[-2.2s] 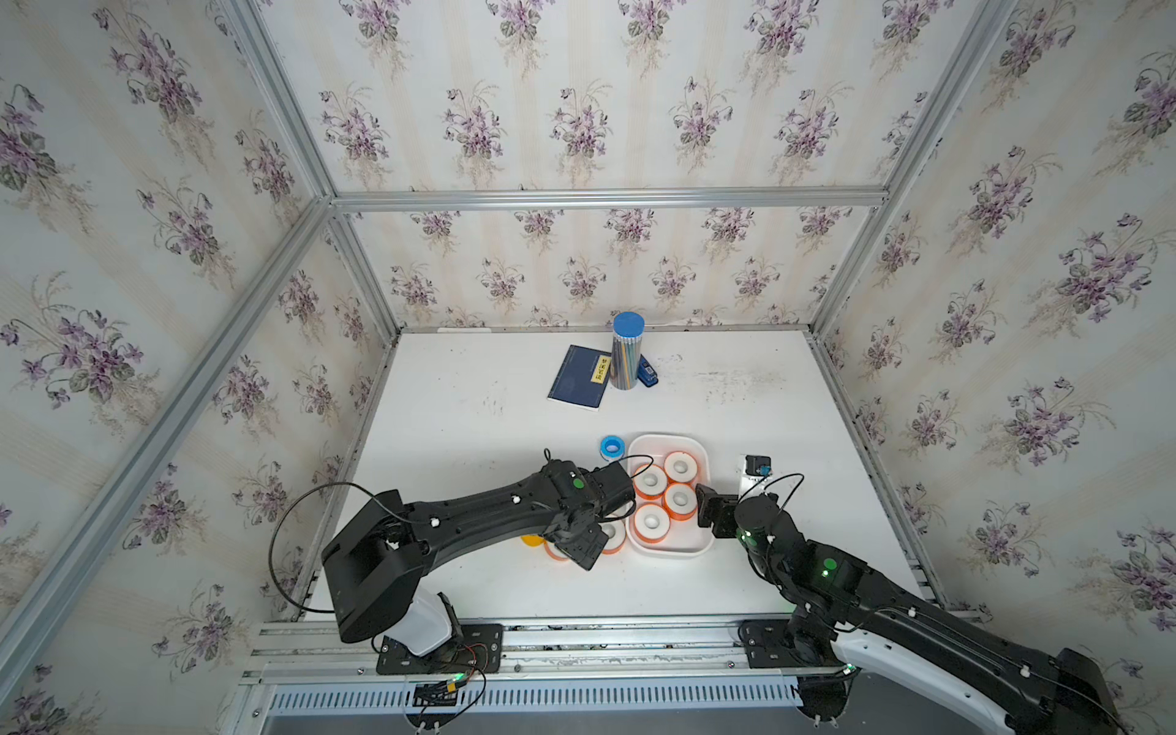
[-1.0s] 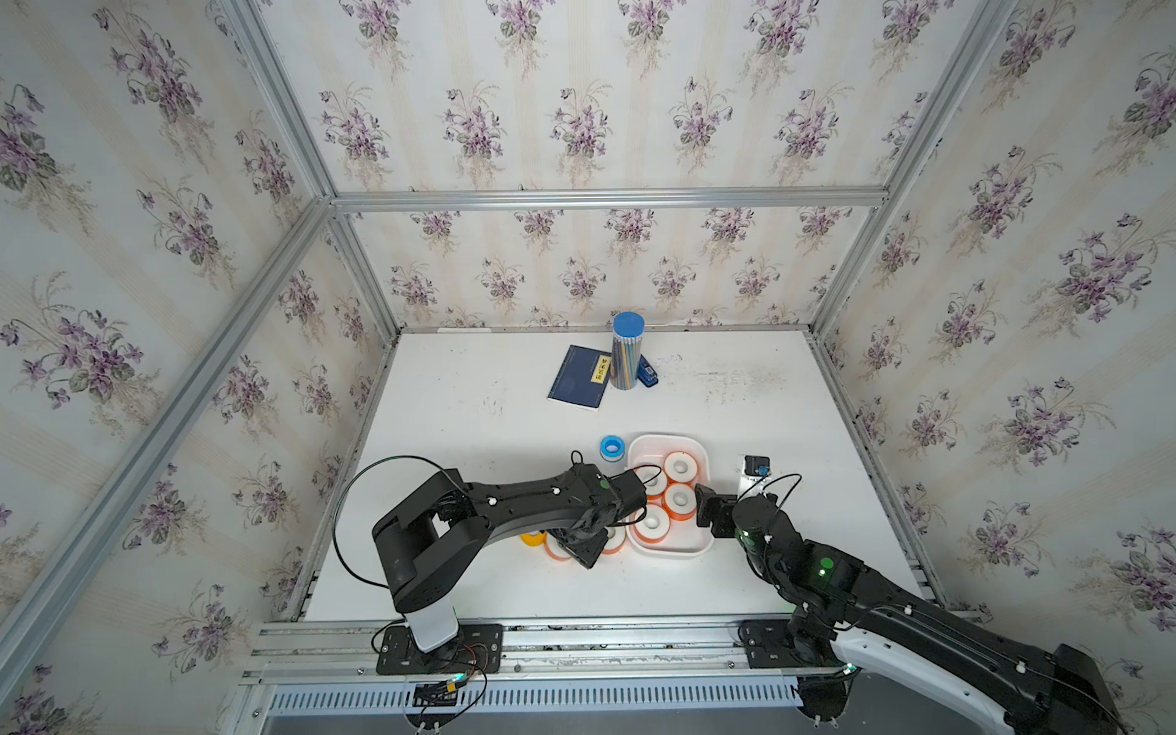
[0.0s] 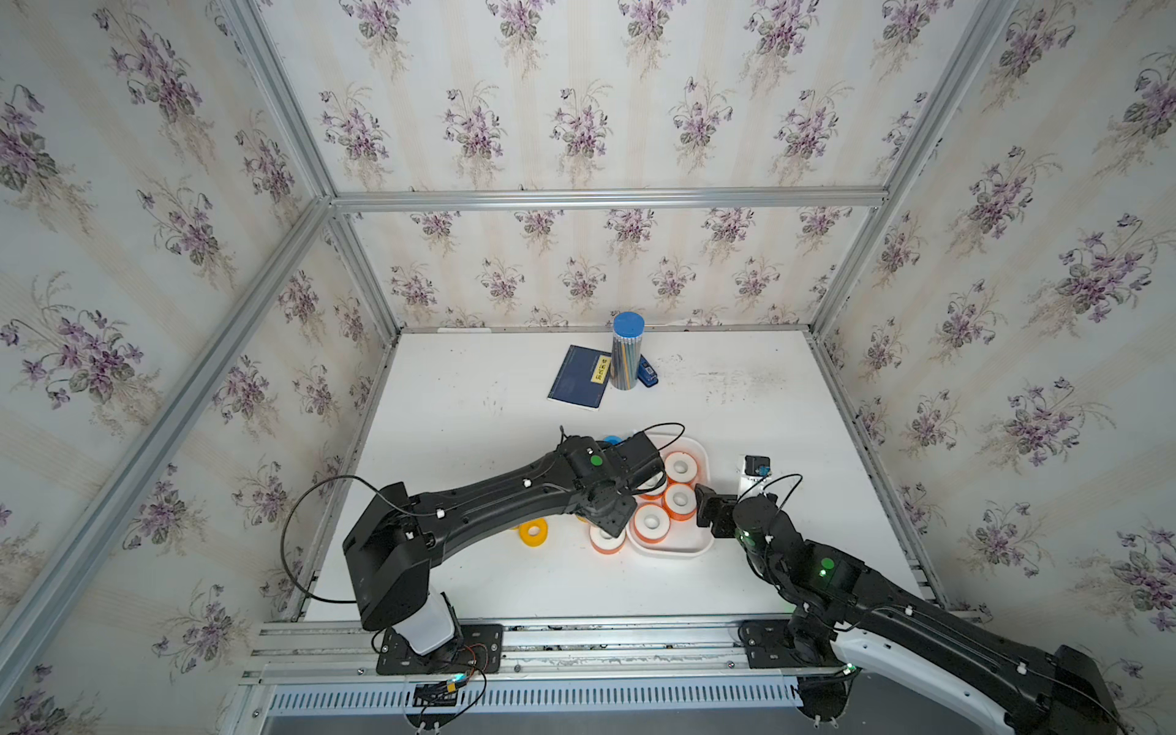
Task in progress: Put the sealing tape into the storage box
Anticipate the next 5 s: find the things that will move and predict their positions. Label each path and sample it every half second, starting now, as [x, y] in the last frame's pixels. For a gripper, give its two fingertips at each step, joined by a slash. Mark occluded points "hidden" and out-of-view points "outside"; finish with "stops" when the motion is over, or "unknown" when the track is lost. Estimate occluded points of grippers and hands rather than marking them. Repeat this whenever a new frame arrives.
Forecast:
robot's left gripper: [586, 500]/[615, 519] [653, 464]/[680, 480] [667, 453]/[693, 468] [667, 456]/[693, 469] [671, 455]/[698, 468] [669, 456]/[700, 471] [671, 448]/[706, 464] [592, 450]/[629, 468] [494, 484]/[536, 497] [456, 488]/[501, 502] [467, 487]/[511, 501]
robot's right gripper: [697, 487]/[740, 488] [701, 485]/[743, 487] [704, 483]/[745, 487] [704, 483]/[745, 487] [704, 484]/[745, 487] [704, 484]/[745, 487] [703, 485]/[744, 488] [689, 485]/[732, 483] [609, 471]/[644, 451] [590, 509]/[604, 496] [598, 533]/[609, 521]

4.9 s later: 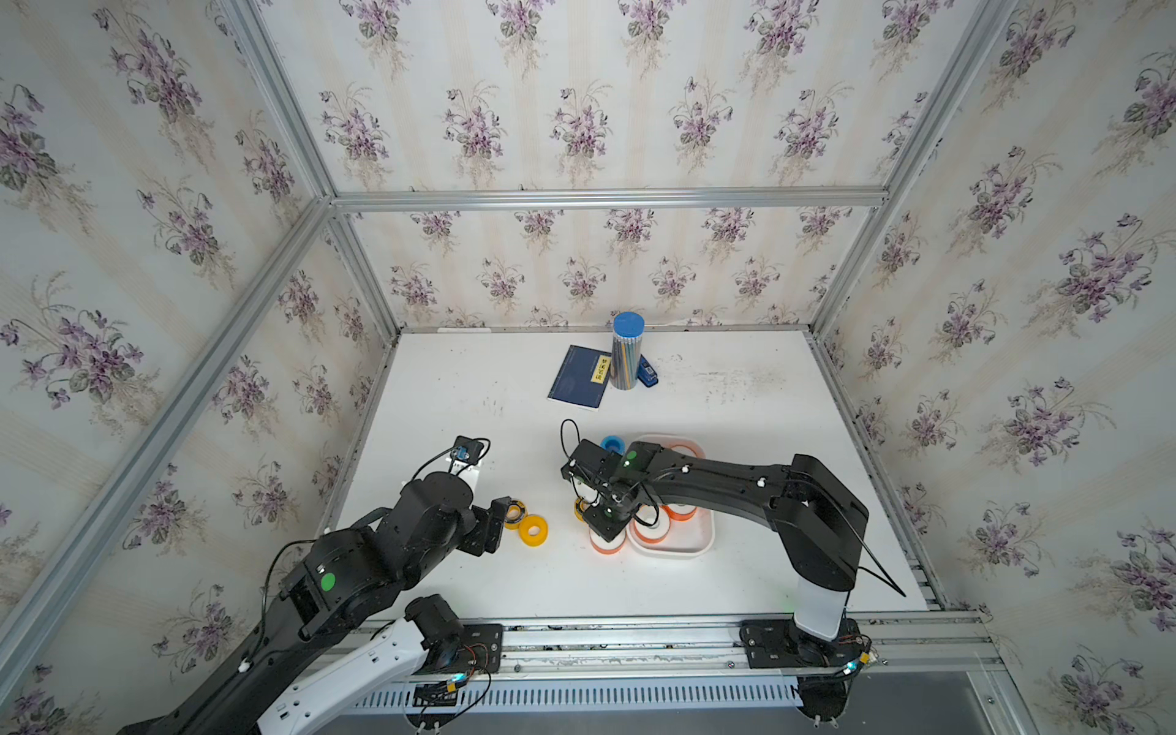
white and orange tape roll: [606, 535] [606, 535] [606, 535] [605, 535] [603, 537] [603, 537] [602, 538] [611, 518] [642, 491] [652, 481] [652, 483]
robot's right gripper: [597, 531]/[608, 518] [600, 533]/[610, 521] [601, 535]/[612, 521] [603, 539]/[613, 525] [585, 532]/[605, 508] [587, 549]/[612, 514] [588, 554]/[609, 523] [589, 526]/[612, 497] [638, 487]/[667, 469] [635, 475]/[659, 453] [648, 481]/[669, 454]

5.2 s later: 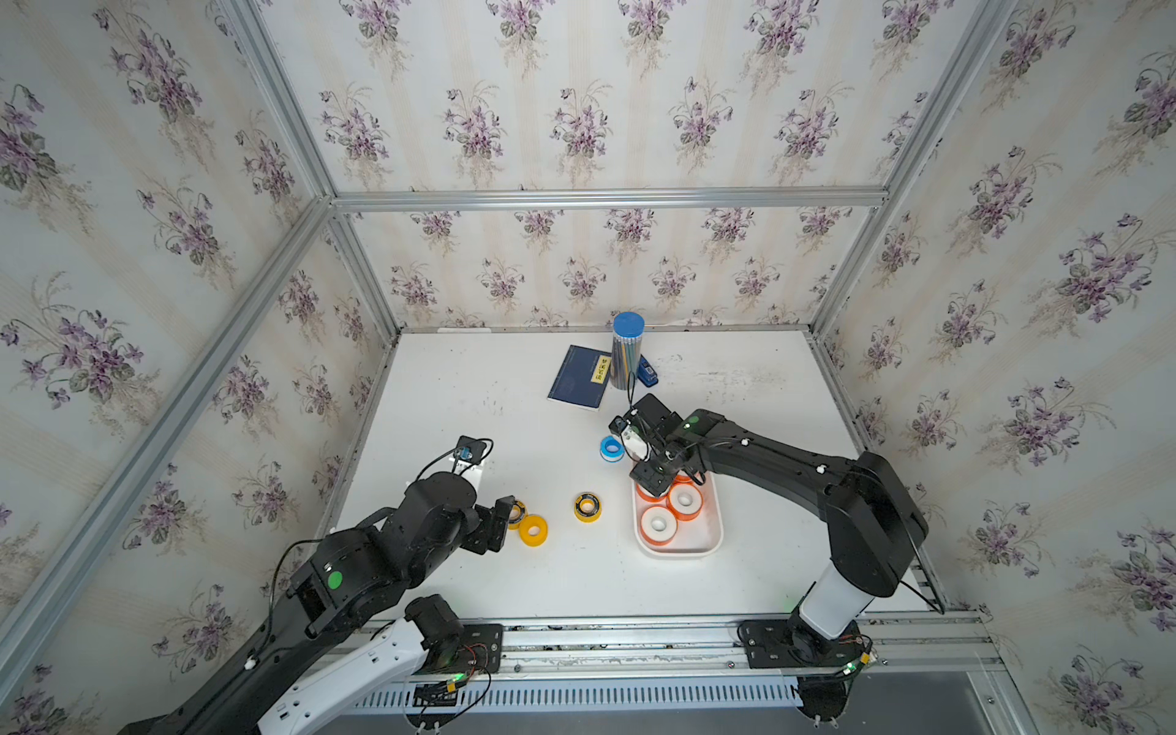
robot's right gripper: [644, 481]/[663, 454] [639, 489]/[657, 461] [640, 489]/[658, 461] [641, 488]/[661, 458] [641, 480]/[663, 451] [636, 477]/[658, 449] [645, 468]/[667, 441] [648, 472]/[670, 445] [654, 478]/[676, 451] [650, 464]/[676, 437] [679, 436]/[729, 424]

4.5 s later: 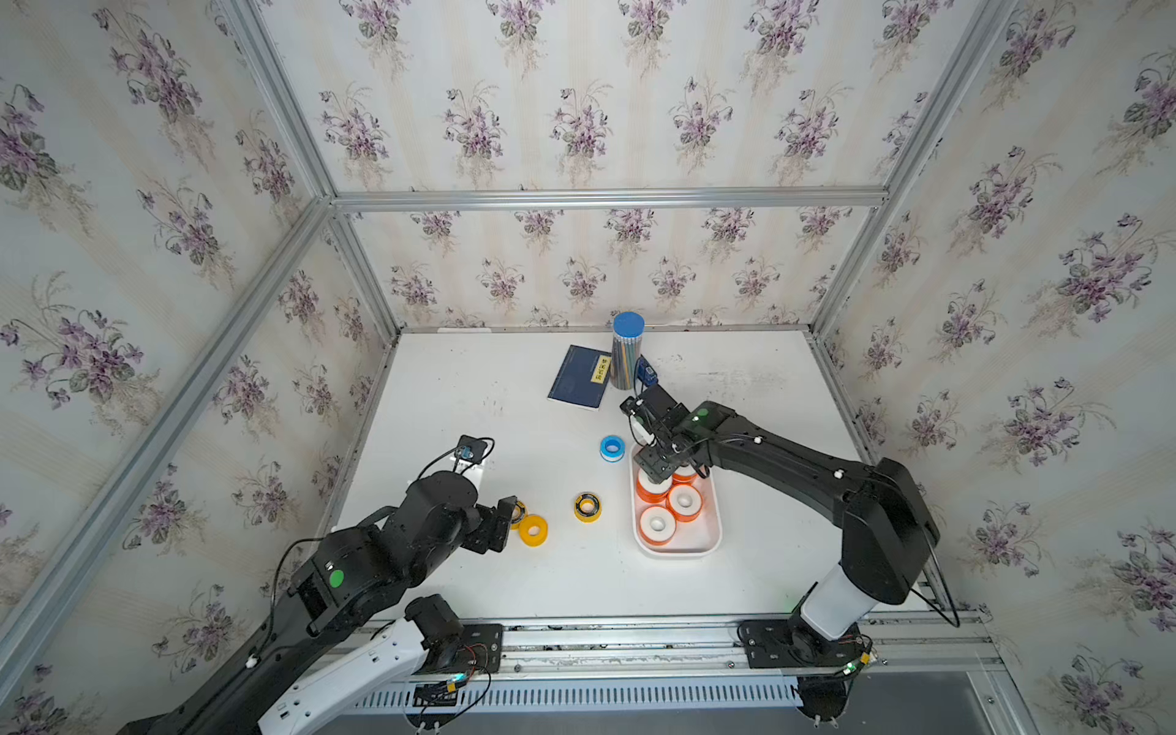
yellow and black tape roll: [513, 513] hidden hidden hidden [513, 514] [513, 514] hidden hidden hidden [684, 502] [684, 502]
robot's left gripper: [467, 485]/[516, 501] [474, 485]/[527, 497] [474, 515]/[524, 512] [493, 517]/[533, 512] [501, 518]/[533, 515] [507, 517]/[529, 514] [541, 492]/[563, 493] [653, 485]/[676, 495] [679, 491]/[700, 502] stops
robot's right gripper: [650, 464]/[676, 437] [679, 436]/[729, 424] [706, 462]/[749, 464] [711, 470]/[751, 474] [710, 479]/[749, 483] [709, 479]/[746, 483] [709, 481]/[746, 484] [717, 475]/[753, 482] [740, 473]/[776, 488] stops

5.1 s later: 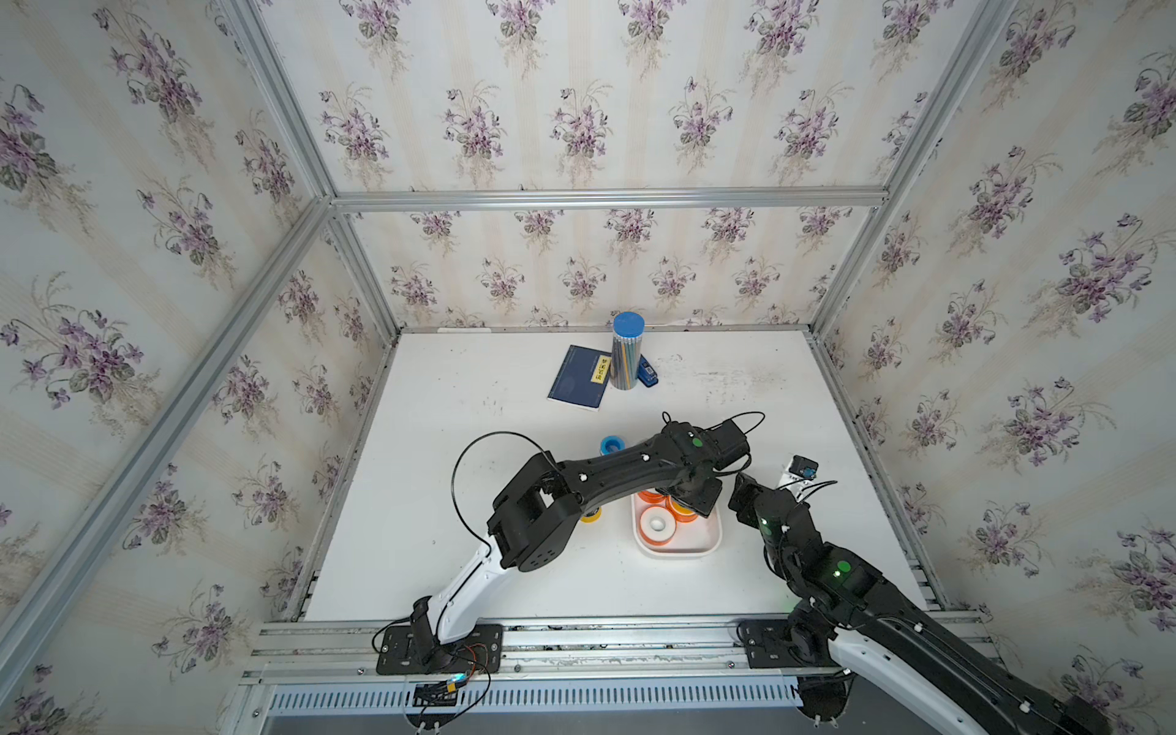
robot's left gripper: [677, 492]/[704, 506] [674, 482]/[701, 497] [578, 473]/[607, 485] [488, 498]/[518, 502] [478, 494]/[510, 499] stops
robot's right gripper: [739, 475]/[775, 489] [738, 475]/[774, 489] [702, 453]/[738, 455] [573, 464]/[607, 445] [570, 502]/[599, 482] [575, 514]/[598, 496] [573, 504]/[593, 489] [629, 493]/[651, 481] [648, 522]/[670, 510] stops

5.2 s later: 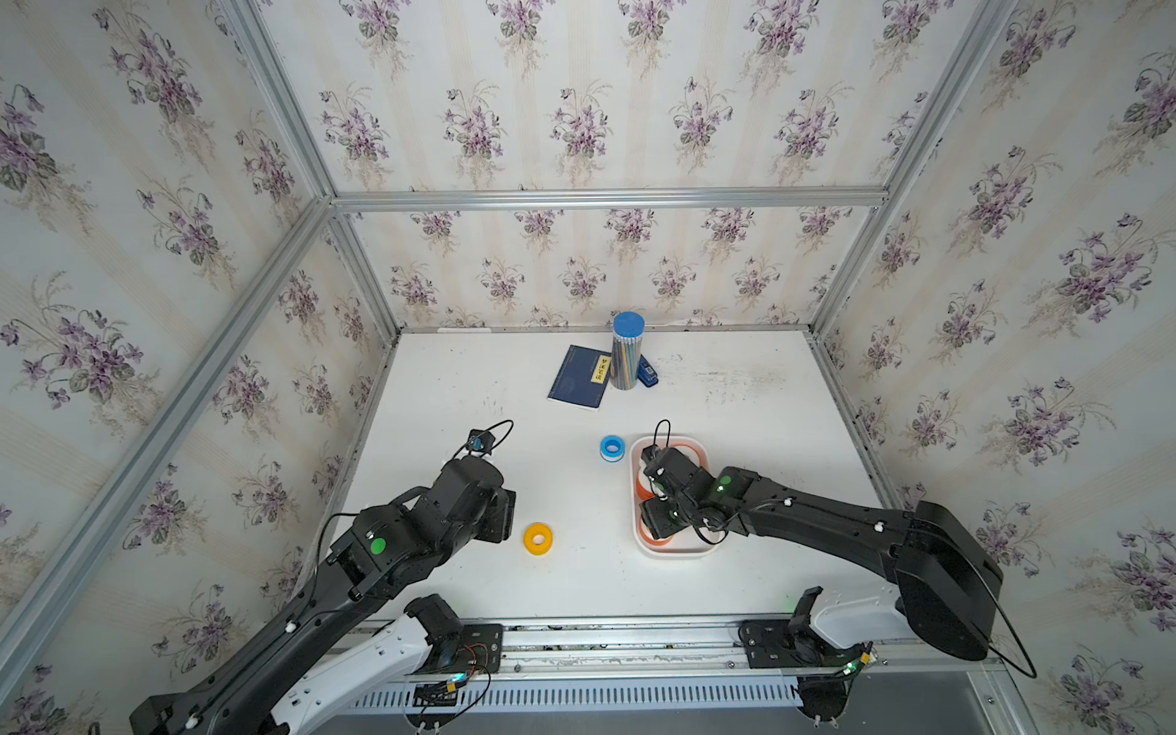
yellow tape roll: [538, 538] [538, 538] [538, 538] hidden [538, 540] hidden hidden hidden [682, 459] stops
robot's left gripper: [480, 492]/[515, 498] [486, 496]/[523, 503] [500, 525]/[540, 529] [510, 536]/[549, 537] [521, 536]/[557, 539] [526, 539]/[553, 541] [537, 526]/[560, 529] [615, 473]/[638, 479] [673, 448]/[695, 456] stops
robot's right gripper: [644, 519]/[671, 505] [668, 485]/[700, 477] [715, 477]/[758, 483] [729, 475]/[770, 487] stops

